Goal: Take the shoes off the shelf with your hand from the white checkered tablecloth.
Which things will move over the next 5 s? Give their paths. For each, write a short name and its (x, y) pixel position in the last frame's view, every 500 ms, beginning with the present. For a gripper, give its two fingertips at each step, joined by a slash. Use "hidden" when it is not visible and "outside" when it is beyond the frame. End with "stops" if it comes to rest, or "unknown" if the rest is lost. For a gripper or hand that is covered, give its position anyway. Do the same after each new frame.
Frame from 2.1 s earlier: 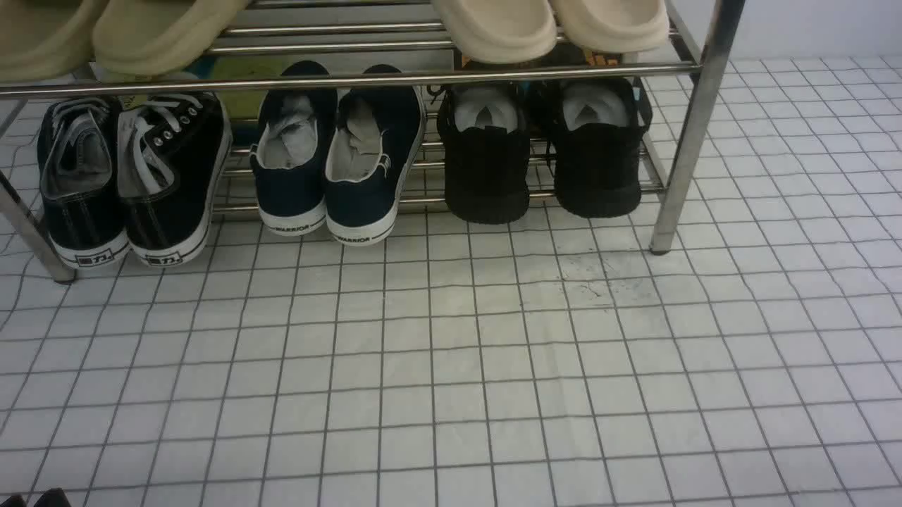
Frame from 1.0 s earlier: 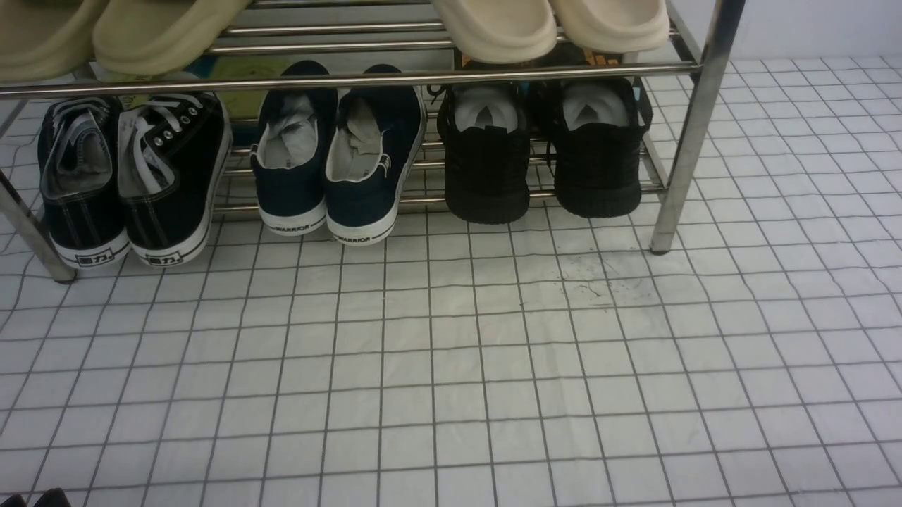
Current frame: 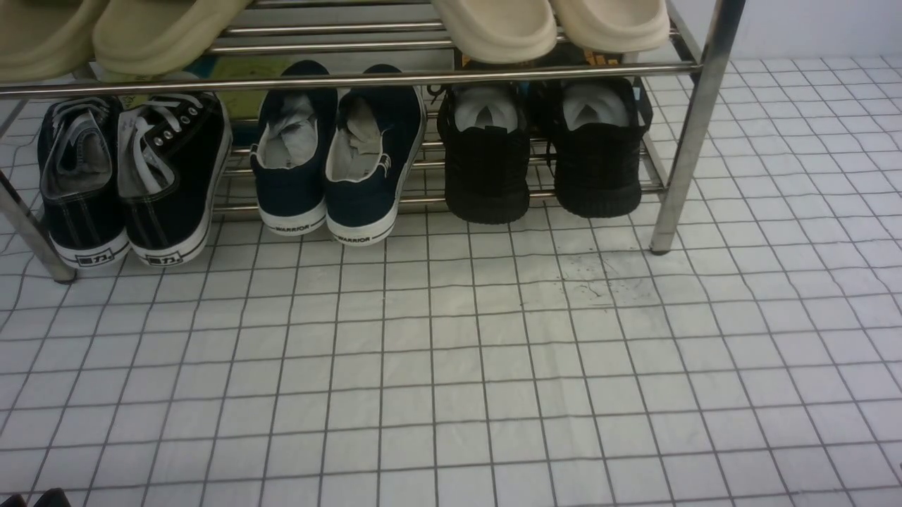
black knit sneaker: (485, 142) (485, 142) (485, 142) (485, 142) (485, 142) (485, 142) (486, 142) (492, 147) (507, 174) (516, 230) (507, 304)
robot's right gripper: outside outside (724, 413)/(725, 412) (544, 271)/(552, 262) (453, 203)/(494, 151) (443, 180)/(478, 127) (452, 177)/(487, 128) (472, 170)/(474, 168) (497, 209)/(500, 207) (510, 282)/(513, 280) (475, 364)/(479, 362)

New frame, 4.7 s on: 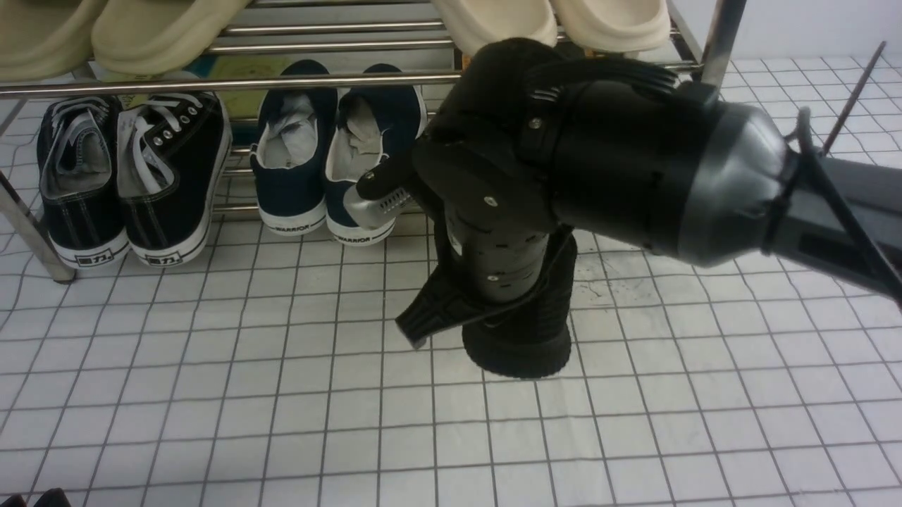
black knit sneaker: (510, 259) (504, 334) (505, 353) stops
black knit sneaker: (592, 134) (592, 134) (592, 134) (592, 134) (592, 134) (592, 134) (591, 136) (588, 148) (585, 159) (589, 215) (643, 341)
robot's right gripper: (493, 306)/(496, 304) (469, 405)/(473, 402) (454, 422)/(483, 402) (420, 384)/(469, 343) (554, 184)/(597, 161) (573, 146)/(637, 109) (586, 148)/(623, 118) (590, 164)/(620, 139) (632, 203)/(635, 201) (660, 263)/(664, 261) (746, 401)/(750, 399)

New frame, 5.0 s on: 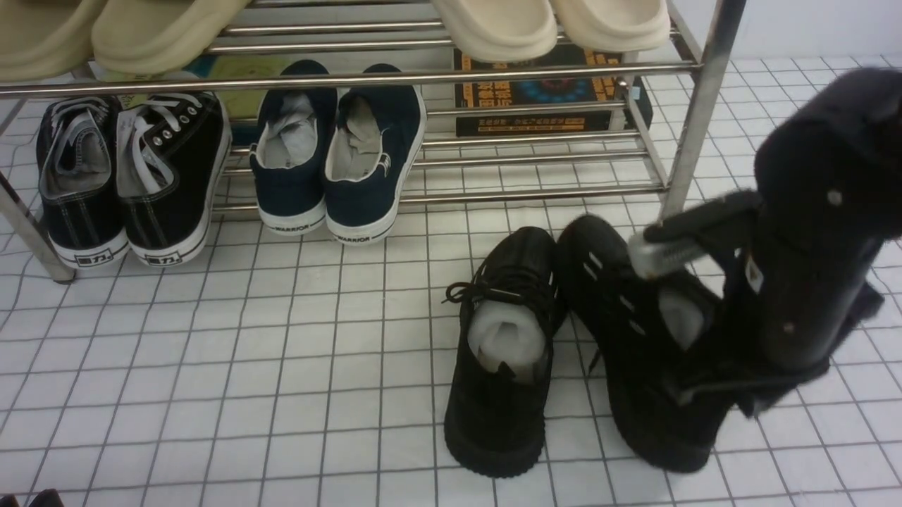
black knit sneaker: (643, 341) (631, 368) stops
robot's right gripper: (746, 401)/(750, 399) (678, 446)/(683, 445) (652, 424)/(687, 417) (743, 321)/(764, 311) (828, 331)/(828, 331) (803, 322)/(804, 322) (805, 322)/(807, 321) outside outside outside outside

